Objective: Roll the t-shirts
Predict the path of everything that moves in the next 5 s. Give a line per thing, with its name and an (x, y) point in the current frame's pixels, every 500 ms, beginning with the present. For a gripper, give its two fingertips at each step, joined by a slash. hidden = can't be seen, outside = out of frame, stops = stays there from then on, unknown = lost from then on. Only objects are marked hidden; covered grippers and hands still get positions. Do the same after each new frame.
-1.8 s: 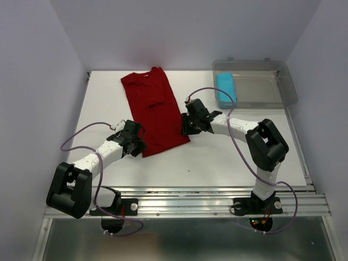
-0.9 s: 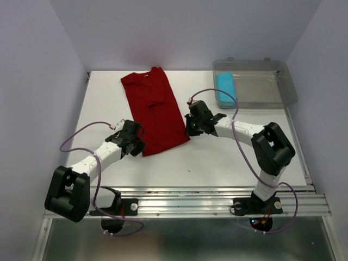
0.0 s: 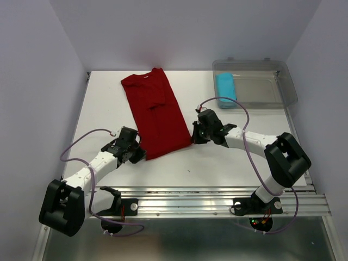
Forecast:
robot's left gripper: (145, 155)/(145, 155) (146, 159)/(146, 159) (144, 164)/(147, 162) (148, 151)/(148, 151) (151, 155)/(151, 155) (163, 149)/(163, 149) (161, 158)/(161, 158) (148, 158)/(154, 154) (143, 170)/(149, 164) (147, 166)/(150, 164) (148, 163)/(148, 163)
robot's right gripper: (192, 140)/(192, 140) (193, 142)/(193, 142) (193, 146)/(199, 145) (187, 135)/(187, 135) (188, 143)/(188, 143) (175, 148)/(175, 148) (179, 150)/(179, 150) (193, 140)/(202, 140) (192, 148)/(200, 150) (193, 149)/(196, 150) (193, 148)/(193, 148)

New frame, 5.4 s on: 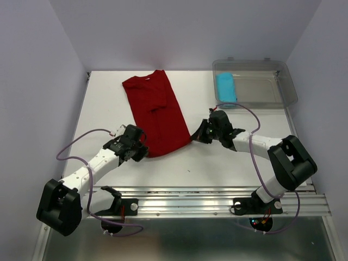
robot's left gripper: (147, 153)/(147, 153) (143, 145)/(143, 145) (143, 142)/(143, 142) (138, 137)/(145, 131) (142, 129)/(146, 126) (154, 139)/(157, 137) (152, 135)/(155, 133) (147, 128)/(150, 126) (145, 126)/(148, 124) (140, 148)/(146, 143) (142, 150)/(147, 146)
robot's right gripper: (190, 138)/(190, 138) (187, 126)/(187, 126) (185, 123)/(185, 123) (185, 121)/(185, 121) (184, 115)/(188, 117) (176, 126)/(180, 126) (184, 126)/(187, 126) (178, 119)/(181, 119) (183, 126)/(185, 126) (186, 131)/(195, 133) (186, 135)/(192, 138)

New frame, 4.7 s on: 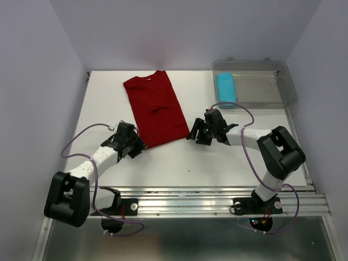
robot's left gripper: (141, 151)/(146, 146) (143, 150)/(147, 147) (140, 150)/(145, 145) (141, 151)/(144, 148) (144, 148)/(144, 148) (144, 148)/(144, 148) (144, 149)/(144, 149) (144, 152)/(144, 152) (144, 144)/(144, 144) (145, 137)/(145, 137) (142, 132)/(142, 132)
robot's right gripper: (187, 138)/(195, 141) (186, 134)/(190, 137) (188, 136)/(188, 136) (188, 135)/(188, 135) (184, 130)/(190, 134) (188, 133)/(188, 133) (190, 135)/(190, 135) (194, 138)/(194, 138) (192, 131)/(192, 131) (188, 125)/(188, 125) (186, 120)/(186, 120)

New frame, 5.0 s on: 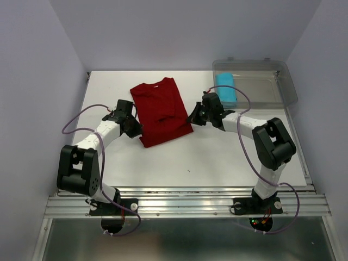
robot's left gripper: (142, 132)/(142, 132) (142, 131)/(142, 131) (134, 119)/(137, 116) (147, 131)/(147, 130) (149, 129)/(150, 129) (148, 119)/(149, 118) (148, 109)/(149, 109) (147, 120)/(147, 120) (145, 128)/(148, 127) (155, 129)/(158, 129) (164, 138)/(166, 138)
robot's right gripper: (187, 120)/(187, 120) (185, 118)/(185, 118) (185, 110)/(190, 112) (176, 122)/(180, 123) (183, 119)/(186, 120) (184, 115)/(187, 116) (183, 120)/(186, 120) (187, 121)/(191, 122) (185, 118)/(191, 119) (184, 111)/(189, 112) (171, 128)/(175, 129)

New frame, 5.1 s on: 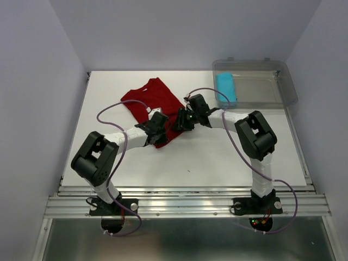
dark red t-shirt: (158, 111) (157, 111) (158, 109) (161, 109) (162, 110) (162, 111) (163, 112) (164, 116) stops
robot's left gripper: (163, 140)/(165, 140) (163, 140)/(164, 140) (154, 147)/(157, 146) (166, 134)/(170, 134) (170, 136)/(176, 138) (173, 138)/(173, 138) (178, 139)/(178, 139) (179, 146)/(179, 146) (177, 143)/(177, 143) (174, 142)/(175, 142) (172, 139)/(173, 140)
robot's right gripper: (172, 129)/(176, 130) (183, 121)/(188, 122) (184, 117)/(190, 118) (195, 108)/(207, 111) (210, 130)/(223, 135) (208, 133)/(221, 139) (198, 133)/(208, 141) (189, 128)/(195, 135) (187, 124)/(192, 131) (188, 130)/(188, 130) (188, 130)/(188, 130)

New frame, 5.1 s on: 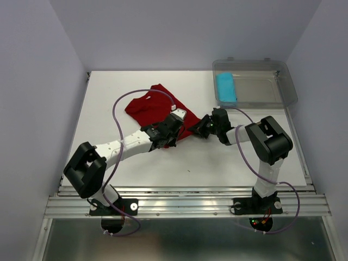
dark red t-shirt: (163, 115) (163, 116) (164, 117) (165, 119) (165, 119) (167, 119) (171, 124) (175, 128) (174, 127) stops
robot's left gripper: (171, 139)/(172, 139) (167, 137)/(180, 143) (173, 143)/(185, 150) (172, 140)/(184, 147) (176, 142)/(180, 144) (181, 141)/(182, 142) (187, 144)/(188, 144) (188, 148)/(189, 148) (187, 147)/(187, 147) (184, 142)/(189, 143) (177, 135)/(185, 137)
robot's right gripper: (188, 130)/(188, 130) (188, 130)/(188, 130) (188, 130)/(188, 130) (188, 125)/(189, 125) (189, 125)/(189, 126) (188, 123)/(196, 132) (205, 119)/(215, 128) (208, 127)/(213, 131) (203, 127)/(203, 127) (197, 119)/(197, 119) (194, 118)/(194, 118)

